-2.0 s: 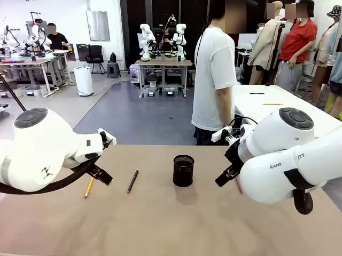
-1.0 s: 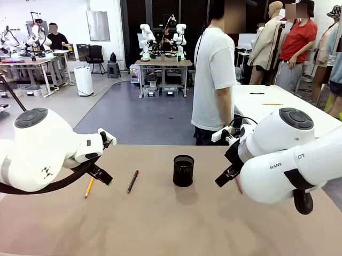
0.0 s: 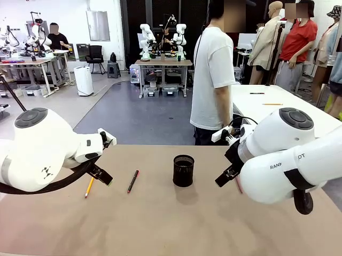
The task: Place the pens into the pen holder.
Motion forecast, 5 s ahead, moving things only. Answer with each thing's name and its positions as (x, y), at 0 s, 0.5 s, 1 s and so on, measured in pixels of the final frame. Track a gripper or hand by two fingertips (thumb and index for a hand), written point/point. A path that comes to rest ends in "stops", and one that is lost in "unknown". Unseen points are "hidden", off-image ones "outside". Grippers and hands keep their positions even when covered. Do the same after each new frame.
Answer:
robot's left gripper: (109, 184)/(92, 174) (116, 186)/(100, 176) (110, 173)/(99, 163) (97, 153)/(89, 141) (87, 137)/(79, 126) (73, 124)/(64, 112) (61, 115)/(50, 104) (62, 115)/(52, 106) (64, 119)/(56, 109) stops
robot's right gripper: (235, 172)/(218, 185) (229, 176)/(212, 189) (222, 168)/(209, 180) (235, 148)/(226, 160) (252, 129)/(244, 140) (266, 115)/(259, 126) (285, 104)/(278, 113) (289, 106)/(282, 115) (289, 108)/(282, 116) stops

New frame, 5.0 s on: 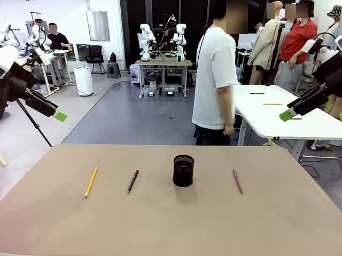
black pen with pink cap: (257, 93) (257, 93) (257, 93) (257, 93) (257, 92) (251, 85) (239, 89) (238, 89) (238, 91) (241, 95) (246, 97)
yellow pencil: (273, 104) (273, 104) (273, 104) (273, 104) (273, 104) (273, 104) (273, 104) (273, 104) (273, 104) (273, 104) (265, 97)
hand on the left: (235, 132)/(231, 135) (234, 132)/(231, 135) (232, 132)/(229, 136) (226, 133)/(223, 136) (222, 132)/(218, 134) (234, 117)/(232, 120) (242, 88)/(245, 90) (240, 88)/(243, 90) (241, 89)/(243, 92) (246, 91)/(248, 94) (251, 93)/(254, 95)
hand on the right: outside outside outside (241, 91)/(244, 91) (253, 92)/(258, 92) (249, 85)/(253, 84) (237, 86)/(240, 88) (234, 87)/(237, 88) (240, 91)/(243, 92) (261, 100)/(264, 101) (264, 97)/(268, 97)
robot's left gripper: (64, 119)/(56, 110) (64, 119)/(56, 110) (64, 119)/(56, 110) (68, 123)/(59, 114) (99, 136)/(80, 130) (116, 151)/(95, 147) (127, 164)/(107, 159) (125, 161)/(104, 157) (133, 175)/(113, 170) (145, 176)/(125, 173) (145, 178)/(125, 174)

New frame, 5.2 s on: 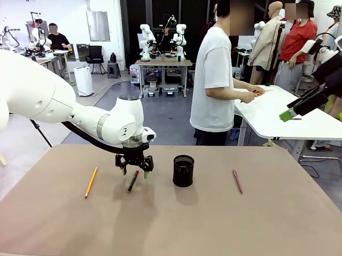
black pen with pink cap: (133, 181) (133, 181) (133, 181) (136, 175) (145, 154) (157, 131) (156, 131) (156, 132) (164, 134) (175, 141) (181, 151)
black pen with pink cap: (248, 97) (249, 89) (247, 89) (246, 88) hidden (243, 84) (240, 82) (239, 81) (240, 82) (240, 84) (233, 88)
yellow pencil: (260, 92) (247, 90) (246, 90) (244, 88) hidden (242, 83) (240, 82) (239, 82) (240, 83) (240, 85) (233, 89)
mauve pen: (291, 119) (291, 119) (291, 119) (290, 118) (287, 114) (263, 94) (242, 83) (239, 82) (240, 83) (239, 85) (233, 89)
hand on the left: (254, 93)/(257, 95) (253, 87)/(256, 89) (251, 87)/(254, 89) (259, 90)/(266, 93) (275, 103)/(280, 104) (267, 92)/(270, 94) (246, 82)/(247, 86) (228, 119)/(227, 122) (223, 137)/(220, 141) (221, 136)/(219, 140) (205, 137)/(203, 141)
hand on the right: (260, 93)/(265, 92) (246, 88)/(250, 88) (244, 87)/(249, 87) (244, 87)/(247, 87) outside (244, 80)/(247, 83) (242, 80)/(245, 82) (242, 78)/(244, 82) (244, 79)/(245, 83) (243, 81)/(245, 85) (236, 85)/(238, 89)
robot's left gripper: (145, 178)/(125, 175) (141, 179)/(129, 177) (136, 179)/(133, 179) (138, 176)/(135, 175) (149, 153)/(147, 153) (162, 124)/(160, 124) (159, 128)/(158, 127) (160, 128)/(159, 127) (166, 130)/(165, 129) (178, 137)/(178, 135) (186, 141)/(186, 140)

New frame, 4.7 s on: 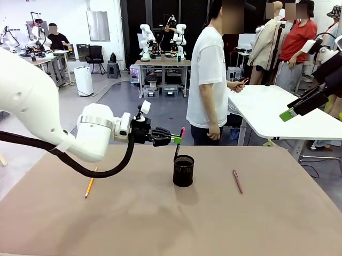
black pen with pink cap: (179, 144) (182, 156) (185, 166) stops
black pen with pink cap: (239, 85) (229, 90) (218, 95) (210, 101) (214, 110) (217, 115) (217, 117) (207, 117) (189, 114) (182, 131) (179, 152)
yellow pencil: (239, 86) (228, 91) (217, 96) (209, 102) (206, 108) (186, 131) (174, 154) (178, 162) stops
mauve pen: (239, 86) (229, 91) (218, 95) (211, 101) (216, 111) (218, 115) (218, 117) (209, 117) (193, 115) (195, 117) (203, 120)
hand on the left: (219, 136)/(216, 140) (196, 137)/(194, 142) (179, 138)/(176, 143) (198, 107)/(200, 113) (201, 102)/(205, 107) (182, 121)/(182, 125) (170, 138)/(167, 144) (176, 136)/(173, 143) (182, 116)/(183, 121) (182, 125)/(182, 130) (179, 142)/(177, 147)
hand on the right: (243, 82)/(244, 86) (232, 87)/(234, 91) (219, 93)/(222, 97) (211, 99)/(210, 105) (214, 108)/(210, 114) (217, 112)/(213, 119) (216, 114)/(213, 121) (208, 114)/(205, 121) (194, 114)/(191, 119) (195, 115)/(193, 121) (199, 116)/(199, 125)
robot's left gripper: (182, 140)/(182, 139) (187, 143)/(187, 142) (186, 150)/(186, 145) (182, 152)/(183, 143) (172, 147)/(172, 137) (155, 141)/(153, 129) (136, 138)/(133, 126) (112, 128)/(108, 116) (83, 123)/(83, 111) (69, 122)/(67, 110) (71, 123)/(69, 110)

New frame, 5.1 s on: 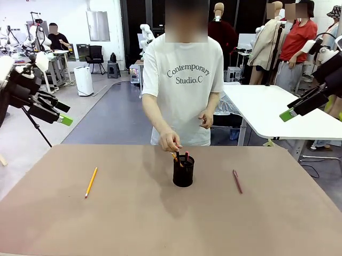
black pen with pink cap: (178, 156) (184, 166) stops
mauve pen: (204, 121) (194, 116) (187, 118) (180, 124) (172, 149) (178, 163) stops
hand on the left: (179, 145)/(176, 150) (185, 113)/(183, 121) (182, 115)/(184, 118) (177, 118)/(176, 121) (168, 133)/(166, 137) (172, 141)/(167, 145) (174, 144)/(170, 148) (169, 143)/(166, 148) (157, 139)/(155, 143) outside outside
hand on the right: (199, 117)/(200, 125) (192, 113)/(191, 119) (185, 117)/(183, 122) (193, 121)/(192, 127) (207, 124)/(208, 131) (218, 132)/(220, 137) (228, 141)/(231, 145) (226, 142)/(229, 146) (214, 141)/(215, 146) outside outside
robot's right gripper: (290, 109)/(283, 118) (290, 109)/(283, 118) (290, 109)/(283, 118) (290, 109)/(283, 118) (290, 109)/(283, 118) (290, 109)/(283, 118) (289, 110)/(282, 118) (276, 110)/(265, 113) (269, 119)/(249, 120) (263, 137)/(241, 138) (263, 137)/(241, 137)

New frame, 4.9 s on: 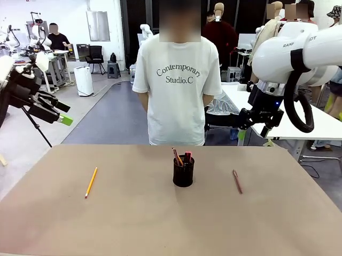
robot's right gripper: (263, 137)/(241, 138) (257, 144)/(235, 143) (248, 155)/(226, 153) (246, 161)/(224, 158) (246, 160)/(225, 157) (244, 173)/(223, 170) (244, 174)/(223, 172) (241, 174)/(220, 172) (242, 174)/(222, 172) (240, 176)/(228, 175) (236, 176)/(233, 175)

